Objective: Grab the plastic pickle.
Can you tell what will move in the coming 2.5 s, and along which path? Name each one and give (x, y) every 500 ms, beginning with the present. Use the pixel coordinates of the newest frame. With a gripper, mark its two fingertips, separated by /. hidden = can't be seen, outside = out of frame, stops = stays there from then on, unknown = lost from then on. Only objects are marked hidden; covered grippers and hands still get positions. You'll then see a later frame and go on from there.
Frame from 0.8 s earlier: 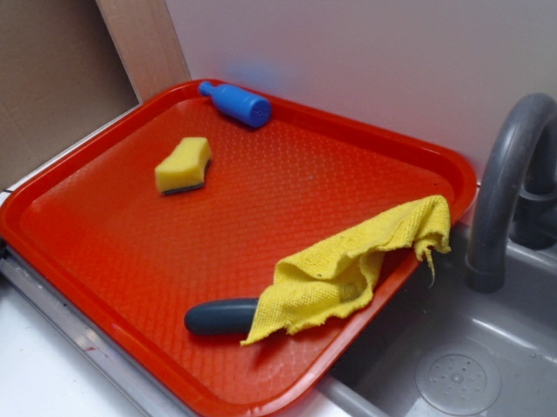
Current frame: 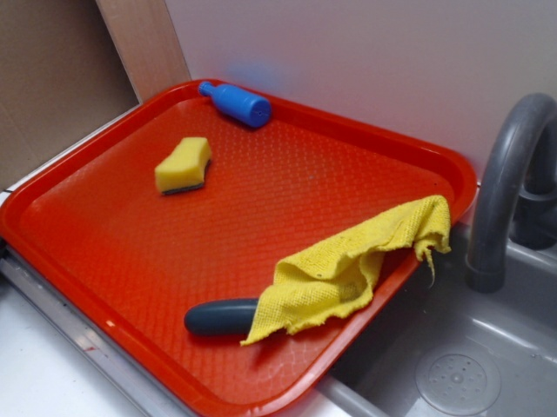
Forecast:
robot's right gripper: outside (65, 68)/(76, 104) (153, 159)/(146, 210) (199, 233)/(190, 295) (238, 292)/(231, 358) (243, 320)/(241, 375)

